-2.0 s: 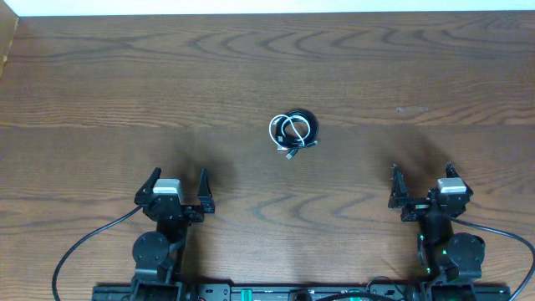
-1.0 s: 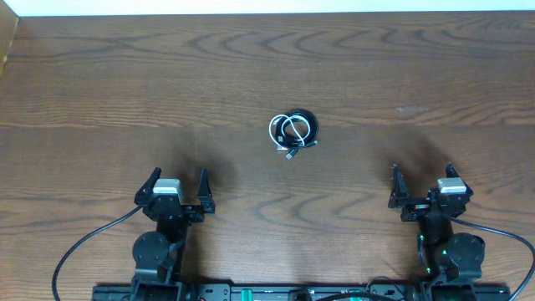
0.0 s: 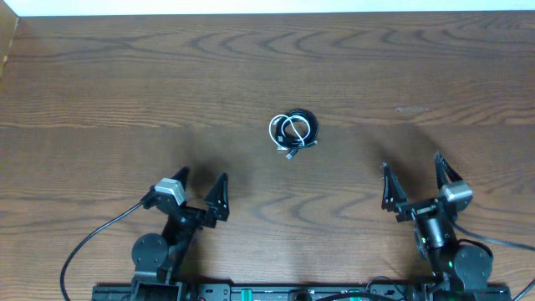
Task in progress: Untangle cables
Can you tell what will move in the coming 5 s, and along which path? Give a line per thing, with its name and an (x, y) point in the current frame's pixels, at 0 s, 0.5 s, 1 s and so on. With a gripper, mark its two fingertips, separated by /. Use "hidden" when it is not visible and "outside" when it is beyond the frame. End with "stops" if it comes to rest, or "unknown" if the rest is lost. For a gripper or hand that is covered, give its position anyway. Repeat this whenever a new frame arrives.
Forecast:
white cable: (288, 130) (288, 130) (288, 130) (288, 130) (288, 130) (288, 130) (288, 130) (288, 130) (294, 127) (298, 122) (304, 119)
black cable: (298, 130) (298, 130) (298, 130) (298, 130) (298, 130) (298, 130) (298, 130) (298, 130) (301, 123) (298, 131) (300, 145)
robot's left gripper: (189, 168)/(225, 175) (203, 168)/(239, 188) (208, 151)/(246, 151) (250, 151)/(282, 141) (280, 143)/(308, 126) (288, 137)/(309, 125) (290, 134)/(303, 126) (299, 131)/(300, 131) (308, 118)/(309, 117) (312, 94)/(313, 94) (324, 54)/(325, 54)
robot's right gripper: (387, 167)/(432, 156) (383, 182)/(432, 155) (364, 140)/(395, 121) (326, 142)/(352, 141) (319, 146)/(348, 144) (322, 148)/(354, 147) (324, 148)/(357, 147) (324, 148)/(357, 147) (330, 145)/(366, 146) (329, 139)/(365, 144) (327, 131)/(362, 141)

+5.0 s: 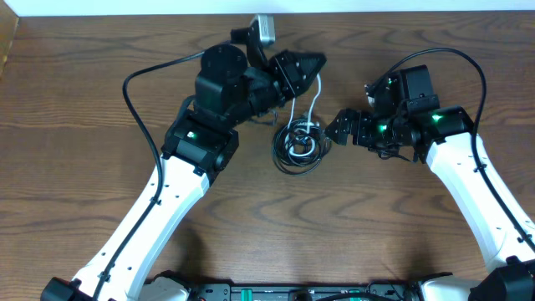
white cable: (304, 119) (304, 97) (304, 75) (265, 80) (238, 81) (239, 87) (235, 88) (240, 88) (250, 92) (252, 106) (274, 129)
robot's left gripper: (324, 54)/(325, 54) (328, 28)/(329, 27) (328, 23)/(329, 22) (302, 15)/(302, 15) (241, 9)/(242, 9) (252, 12)/(253, 12) (253, 14)/(253, 13) (255, 16)/(255, 15) (253, 32)/(254, 31) (202, 86)/(213, 74) (196, 109)/(220, 90)
robot's right gripper: (327, 131)/(362, 141) (319, 130)/(353, 138) (304, 126)/(334, 133) (311, 139)/(323, 142) (325, 138)/(338, 143) (310, 120)/(334, 112) (274, 146)/(293, 115) (269, 115)/(283, 100) (274, 106)/(274, 106) (302, 102)/(302, 102) (307, 73)/(307, 73)

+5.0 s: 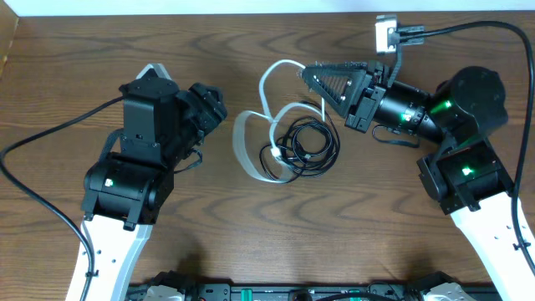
white cable: (274, 129) (288, 125) (287, 120) (287, 120) (287, 122) (287, 122) (288, 121) (290, 116) (290, 119) (292, 114) (294, 110)
robot's left gripper: (196, 109)/(220, 90) (215, 96)/(240, 72) (229, 85)/(269, 91) (262, 82)/(288, 94) (275, 82)/(291, 91) (279, 84)/(287, 89) (279, 84)/(287, 89) (280, 84)/(287, 89) (283, 84)/(290, 89) stops
robot's right gripper: (307, 73)/(307, 73) (308, 73)/(308, 73) (311, 64)/(311, 64) (310, 64)/(310, 64) (309, 68)/(309, 68) (308, 69)/(308, 69) (310, 67)/(310, 67) (314, 63)/(314, 63) (313, 64)/(313, 64) (313, 62)/(313, 62) (322, 56)/(322, 56)

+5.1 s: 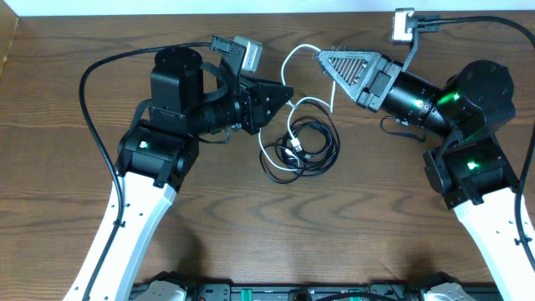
white cable: (294, 110) (295, 109) (294, 108) (293, 109) (294, 107) (297, 104) (290, 96) (264, 80) (240, 70) (215, 46) (208, 34)
robot's left gripper: (285, 86)/(292, 91) (285, 88)/(291, 92) (288, 89)/(295, 93) (289, 91)/(296, 95) (292, 93)/(293, 93) (268, 61)/(270, 62) (256, 9)/(258, 10) outside outside outside outside
robot's right gripper: (321, 56)/(321, 56) (321, 54)/(321, 54) (320, 55)/(320, 55) (320, 55)/(320, 55) (320, 55)/(320, 55) (338, 67)/(338, 67) (344, 80)/(347, 83) (342, 83)/(350, 90) (342, 90)/(351, 96) (344, 95)/(354, 102) (366, 105)/(381, 114)

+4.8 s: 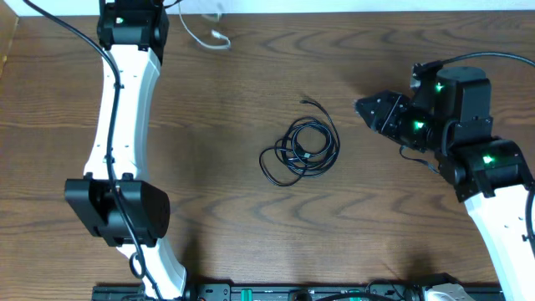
white cable: (206, 27) (212, 48) (190, 34) (183, 36) (186, 34) (186, 33) (170, 36) (129, 44) (88, 51) (62, 54) (58, 52)
robot's left gripper: outside outside outside (28, 36)/(42, 21) (147, 15)/(165, 8) (190, 13)/(214, 13) (188, 23)/(197, 22) (172, 9)/(173, 8) outside (8, 47)/(40, 27) (48, 45)/(79, 27)
robot's right gripper: (360, 105)/(374, 113) (366, 107)/(381, 116) (362, 117)/(376, 126) (362, 118)/(377, 128) (362, 125)/(378, 135) (362, 126)/(378, 134) (364, 126)/(380, 134) (364, 128)/(380, 136) (365, 128)/(379, 135) (365, 128)/(379, 136) (365, 134)/(381, 142)

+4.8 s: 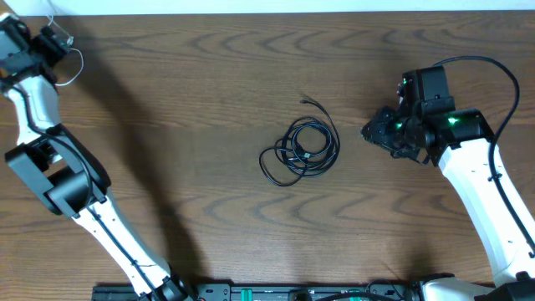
black cable: (304, 148) (304, 148) (304, 148) (304, 148) (304, 148) (304, 148) (304, 148) (304, 148) (303, 145) (301, 140) (299, 135)
robot's left gripper: (24, 53)/(55, 33) (103, 47)/(133, 32) (199, 89)/(228, 72) (202, 119)/(240, 108) (185, 138)/(229, 129) (249, 153)/(284, 139) (281, 165)/(305, 152) (289, 159)/(295, 156) (300, 134)/(302, 133) (312, 64)/(313, 64) (310, 7)/(311, 7)
robot's right gripper: (365, 130)/(380, 138) (359, 133)/(388, 147) (354, 132)/(393, 148) (355, 138)/(394, 153) (355, 138)/(394, 153) (355, 136)/(394, 151) (354, 132)/(393, 148) (354, 134)/(392, 149) (355, 137)/(393, 152) (351, 138)/(389, 153) (324, 135)/(356, 140)

